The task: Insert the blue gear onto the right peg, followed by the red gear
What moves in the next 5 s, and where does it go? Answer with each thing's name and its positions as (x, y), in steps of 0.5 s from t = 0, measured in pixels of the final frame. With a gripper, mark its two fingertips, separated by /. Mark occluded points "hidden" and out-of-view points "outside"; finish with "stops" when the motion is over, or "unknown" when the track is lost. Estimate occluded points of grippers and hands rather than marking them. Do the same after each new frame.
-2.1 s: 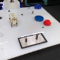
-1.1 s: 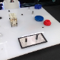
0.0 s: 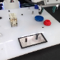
blue gear: (39, 18) (39, 18) (39, 18) (40, 18) (41, 18) (43, 16) (44, 14) (44, 15) (43, 18) (42, 25) (41, 31)
robot gripper: (41, 14)/(54, 12) (37, 19)/(50, 17) (36, 19)/(48, 17) (36, 20)/(46, 18) (37, 20)/(46, 18) (38, 18)/(47, 16) (39, 16)/(49, 14) (39, 17)/(49, 15) (37, 20)/(49, 18) (36, 27)/(49, 25) (34, 33)/(47, 31)

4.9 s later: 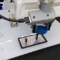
blue gear: (41, 30) (38, 34) (38, 36) (38, 37) (37, 37) (37, 38) (37, 38) stops
robot gripper: (35, 33)/(48, 30) (32, 37)/(45, 34) (32, 38)/(45, 36) (31, 39)/(44, 37) (31, 39)/(45, 36) (31, 37)/(47, 34) (30, 36)/(48, 33) (32, 29)/(49, 25) (35, 23)/(51, 20) (41, 20)/(54, 18) (43, 21)/(56, 18)

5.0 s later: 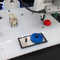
red gear: (47, 23) (47, 23) (48, 23) (49, 22) (51, 18) (50, 17) (49, 18) (47, 23) (44, 28) (42, 32) (40, 34)
robot gripper: (43, 21)/(56, 18) (41, 24)/(54, 22) (43, 25)/(53, 23) (45, 24)/(52, 22) (46, 20)/(54, 19) (45, 19)/(54, 17) (44, 20)/(53, 18) (41, 26)/(51, 23) (39, 31)/(49, 29) (36, 35)/(47, 33) (35, 36)/(46, 34)

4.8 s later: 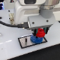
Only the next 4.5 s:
red gear: (41, 33) (40, 34) (40, 34) (40, 32) (40, 33) (39, 33) (39, 32) (38, 33) (38, 35) (37, 37)
robot gripper: (35, 35)/(46, 34) (35, 37)/(45, 35) (35, 36)/(45, 34) (35, 35)/(46, 33) (34, 36)/(45, 34) (34, 36)/(45, 34) (34, 35)/(44, 33) (33, 35)/(43, 33) (33, 38)/(43, 36) (33, 39)/(42, 37)

